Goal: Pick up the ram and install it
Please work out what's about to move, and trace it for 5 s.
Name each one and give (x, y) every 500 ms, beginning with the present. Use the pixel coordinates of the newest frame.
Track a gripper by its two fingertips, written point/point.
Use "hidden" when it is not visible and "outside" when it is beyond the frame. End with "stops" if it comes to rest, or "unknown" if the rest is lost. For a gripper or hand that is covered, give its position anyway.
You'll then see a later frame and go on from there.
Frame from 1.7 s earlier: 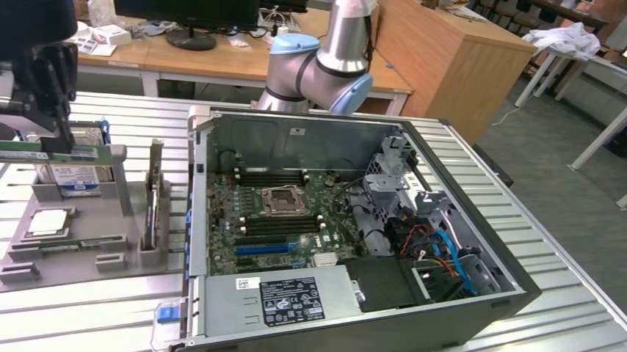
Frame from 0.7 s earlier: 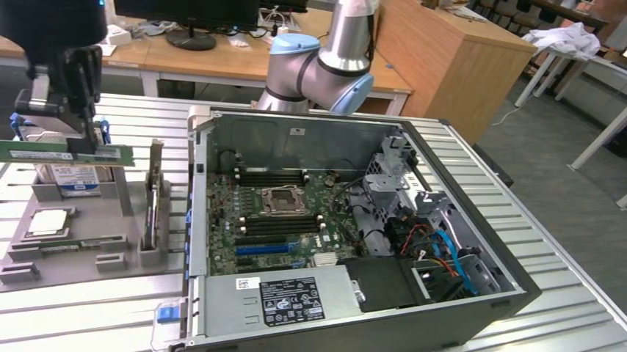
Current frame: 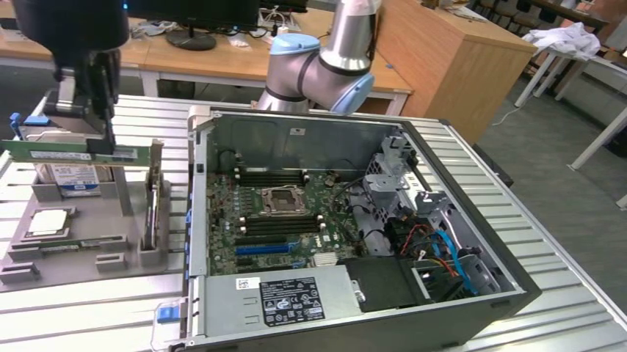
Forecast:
green RAM stick: (79, 154) (92, 154) (105, 154) (120, 155) (136, 155) (151, 155) (167, 156) (185, 156) (202, 157) (218, 157) (235, 157)
gripper: (103, 149)/(103, 150) (115, 149)/(115, 150) (129, 149)/(129, 150) (143, 150)/(143, 151) (158, 150)/(157, 151) (173, 151)/(173, 152) (188, 151)/(188, 152) (205, 152)/(204, 153) (221, 152)/(221, 153) (237, 153)/(237, 154) (253, 153)/(253, 154)

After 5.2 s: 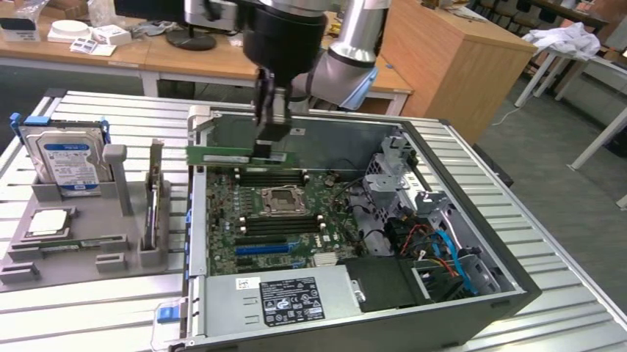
green RAM stick: (241, 157) (258, 158) (273, 159) (286, 159) (299, 159) (303, 159) (304, 158) (302, 154) (300, 150) (299, 146) (297, 144)
gripper: (259, 153)/(259, 154) (276, 154)/(276, 155) (291, 154)/(291, 155) (304, 155)/(304, 156) (315, 155)/(315, 156) (322, 155)/(322, 156) (321, 154)/(321, 155) (319, 149)/(319, 150) (317, 146)/(317, 147) (315, 143)/(315, 143) (313, 139)/(314, 140)

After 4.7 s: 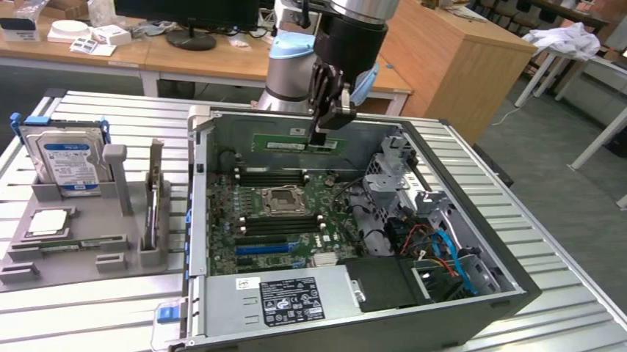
green RAM stick: (298, 145) (297, 144) (296, 143) (296, 142) (295, 141) (294, 144) (293, 148) (291, 153) (290, 156) (290, 159) (289, 161)
gripper: (314, 141)/(315, 142) (313, 138)/(313, 139) (312, 137)/(312, 137) (311, 136)/(311, 136) (311, 136)/(311, 137) (310, 140)/(310, 141) (309, 145)/(309, 146) (307, 150)/(308, 150) (306, 154)/(307, 154) stops

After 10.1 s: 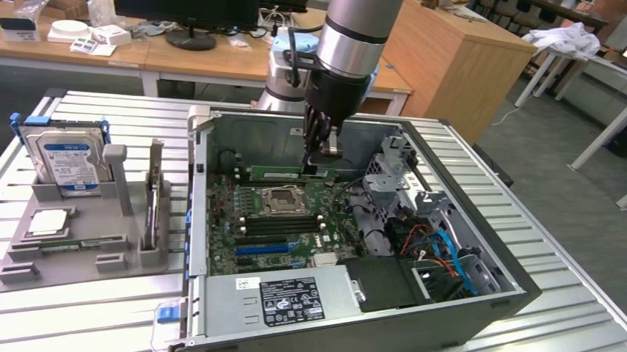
green RAM stick: (293, 174) (294, 175) (294, 176) (293, 178) (293, 180) (293, 181) (293, 183) (292, 184) (292, 186) (292, 188) (292, 191)
gripper: (307, 171)/(307, 172) (309, 171)/(309, 172) (308, 172)/(309, 173) (308, 174)/(309, 174) (308, 178)/(308, 178) (307, 179)/(308, 180) (307, 179)/(308, 180) (307, 179)/(308, 180) (307, 182)/(307, 183) (306, 185)/(306, 186) (305, 188)/(305, 189)

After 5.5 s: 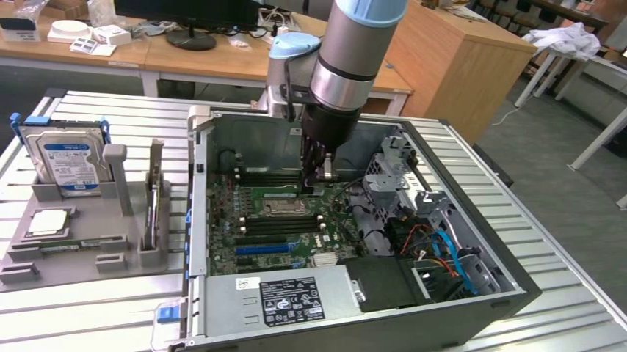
green RAM stick: (291, 195) (291, 196) (291, 197) (291, 199) (291, 200) (291, 201) (291, 203) (291, 205) (291, 207) stops
gripper: (304, 191)/(305, 192) (304, 193)/(304, 194) (304, 194)/(304, 195) (305, 196)/(305, 196) (305, 196)/(305, 197) (304, 199)/(304, 199) (303, 200)/(304, 201) (303, 201)/(303, 202) (303, 203)/(303, 204) stops

